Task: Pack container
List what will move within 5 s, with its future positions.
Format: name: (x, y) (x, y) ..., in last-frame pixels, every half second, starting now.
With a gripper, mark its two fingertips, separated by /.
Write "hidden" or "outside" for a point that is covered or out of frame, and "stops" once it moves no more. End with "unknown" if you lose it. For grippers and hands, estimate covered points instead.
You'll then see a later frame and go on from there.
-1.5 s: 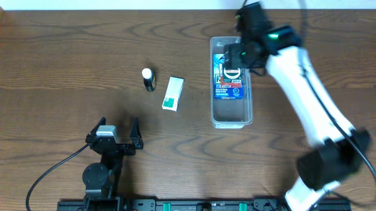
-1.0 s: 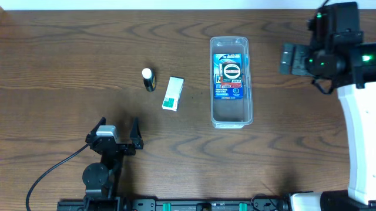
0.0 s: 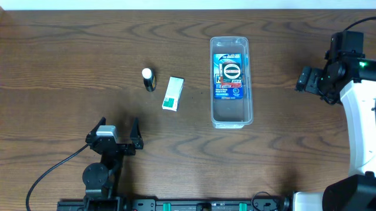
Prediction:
robot's left gripper: (105, 118)/(135, 119) (105, 118)/(135, 119) (105, 118)/(135, 119) (131, 119)/(156, 129) (119, 119)/(149, 125) (127, 104)/(157, 110) (143, 111)/(174, 116) (150, 107)/(180, 110) (152, 107)/(181, 108) (157, 98)/(184, 104) (160, 98)/(186, 104)

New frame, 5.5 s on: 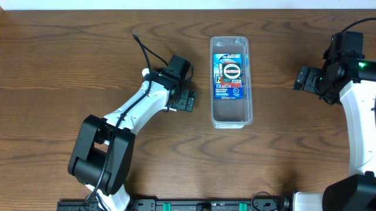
white and green box: (173, 94) (173, 94) (173, 94) (173, 94) (173, 94) (173, 94) (175, 94) (178, 93) stops
robot's left gripper: (163, 97)/(188, 103) (165, 94)/(190, 100) (165, 91)/(190, 97) (166, 93)/(190, 98) (166, 95)/(190, 101) (167, 92)/(191, 98) (167, 93)/(191, 98) (169, 94)/(187, 99) (171, 95)/(185, 98) (171, 96)/(184, 100) (175, 78)/(190, 83)

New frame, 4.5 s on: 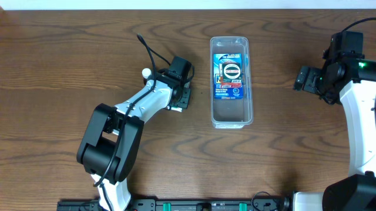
robot's left gripper: (171, 96)/(184, 100) (175, 78)/(190, 83) (173, 83)/(193, 89) (170, 87)/(190, 92) (171, 90)/(190, 96) (171, 92)/(191, 97) (172, 93)/(190, 98) (175, 93)/(188, 97) (173, 91)/(187, 95) (196, 87)/(208, 92) (226, 90)/(240, 94)

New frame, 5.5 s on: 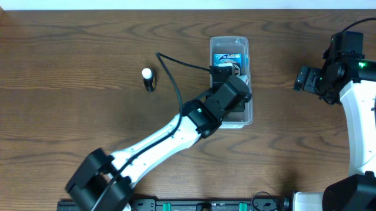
robot's left gripper: (228, 90)/(242, 89) (230, 94)/(243, 94) (227, 97)/(240, 96) (226, 95)/(241, 95) (226, 94)/(243, 95) (172, 71)/(197, 74) (136, 71)/(160, 75) (138, 71)/(160, 76) (133, 73)/(155, 76) (138, 76)/(155, 79) (139, 76)/(156, 79)

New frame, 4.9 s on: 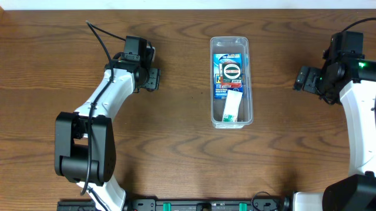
robot's left gripper: (139, 76)/(156, 79) (141, 77)/(157, 80) (144, 77)/(154, 79) (143, 74)/(150, 75) (188, 76)/(196, 79) (218, 83)/(226, 85) (219, 87)/(227, 88) (219, 92)/(226, 92) (218, 92)/(226, 93) (214, 92)/(222, 93) (215, 88)/(224, 89)

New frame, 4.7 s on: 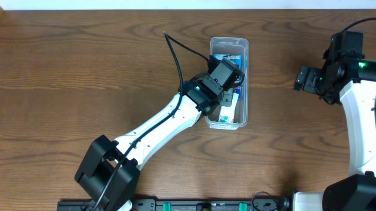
robot's left gripper: (216, 88)/(225, 89) (214, 89)/(222, 90) (214, 96)/(222, 97) (215, 101)/(223, 103) (213, 100)/(226, 102) (216, 94)/(229, 98) (206, 77)/(238, 86) (149, 104)/(188, 116) (138, 118)/(176, 130) (151, 114)/(184, 126) (122, 122)/(152, 126)

